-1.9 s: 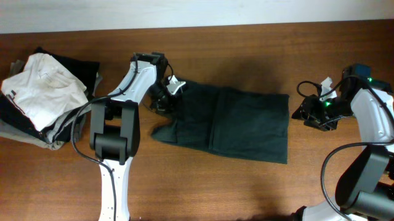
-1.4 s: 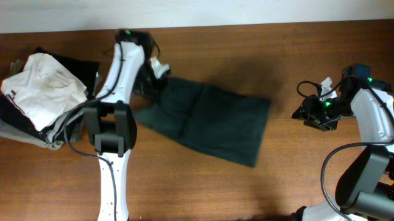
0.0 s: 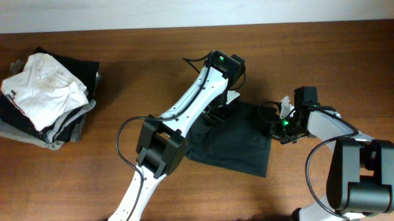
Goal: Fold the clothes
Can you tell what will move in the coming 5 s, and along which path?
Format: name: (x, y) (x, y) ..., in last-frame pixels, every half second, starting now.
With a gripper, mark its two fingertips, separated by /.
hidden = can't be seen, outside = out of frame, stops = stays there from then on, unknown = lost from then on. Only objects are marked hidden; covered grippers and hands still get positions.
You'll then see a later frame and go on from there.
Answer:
dark T-shirt with white lettering: (230, 137) (230, 135) (230, 135) (230, 135) (230, 135) (229, 135) (229, 134) (231, 135) (232, 136) (232, 136) (239, 138)
robot's left gripper: (213, 124)/(213, 124) (237, 139)/(249, 150) (213, 112)/(229, 125) (185, 114)/(202, 117) (235, 129)/(236, 129) (180, 123)/(195, 125) (220, 111)/(220, 111) (239, 116)/(252, 118) (188, 100)/(203, 105) (176, 93)/(194, 99) (176, 90)/(194, 96)
robot's right gripper: (264, 133)/(265, 134) (262, 133)/(263, 133) (260, 132)/(263, 133) (260, 132)/(263, 134) (260, 132)/(263, 134) (258, 131)/(263, 134) (258, 131)/(263, 134) (255, 132)/(264, 137) (257, 118)/(267, 123) (248, 111)/(250, 112) (267, 111)/(267, 111)

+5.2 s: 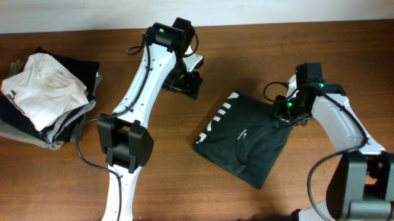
dark T-shirt with white lettering: (243, 139) (243, 139) (240, 130) (239, 128) (239, 128) (252, 132) (255, 133) (255, 133) (256, 133) (266, 137) (201, 98)
robot's left gripper: (176, 90)/(194, 96) (175, 86)/(196, 94) (175, 85)/(197, 93) (172, 82)/(197, 91) (172, 82)/(197, 91) (172, 82)/(197, 91) (174, 81)/(200, 90) (196, 107)/(218, 112) (209, 127)/(230, 133) (235, 134)/(247, 133) (206, 97)/(207, 97)
robot's right gripper: (272, 115)/(280, 118) (281, 140)/(281, 140) (274, 115)/(277, 117) (251, 141)/(260, 145) (239, 153)/(239, 154) (275, 151)/(276, 152) (279, 143)/(288, 147) (268, 141)/(272, 143) (262, 150)/(266, 152) (263, 151)/(266, 153) (268, 133)/(271, 135)

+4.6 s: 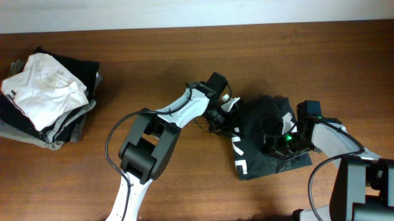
dark T-shirt with white lettering: (269, 138) (184, 88) (116, 60) (70, 65) (56, 67) stops
robot's left gripper: (240, 135)/(243, 135) (187, 74)/(188, 74) (69, 52)/(69, 52) (26, 64)/(26, 64) (3, 104)/(18, 92) (26, 86)/(39, 76) (77, 41)/(115, 59) (65, 57)/(109, 65) stops
robot's right gripper: (263, 151)/(266, 152) (269, 125)/(273, 127) (270, 124)/(273, 125) (269, 124)/(273, 125) (269, 123)/(273, 125) (270, 122)/(274, 124) (303, 94)/(342, 90) (312, 111)/(355, 107) (313, 110)/(357, 107) (280, 135)/(312, 129) (273, 143)/(304, 137)

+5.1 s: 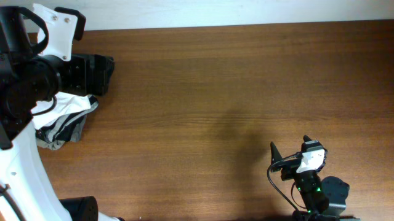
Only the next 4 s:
robot's left gripper: (65, 57)/(108, 65) (65, 57)/(108, 65) (68, 30)/(113, 41) (86, 90)/(127, 99) (99, 130)/(136, 135) (105, 138)/(139, 142) stops

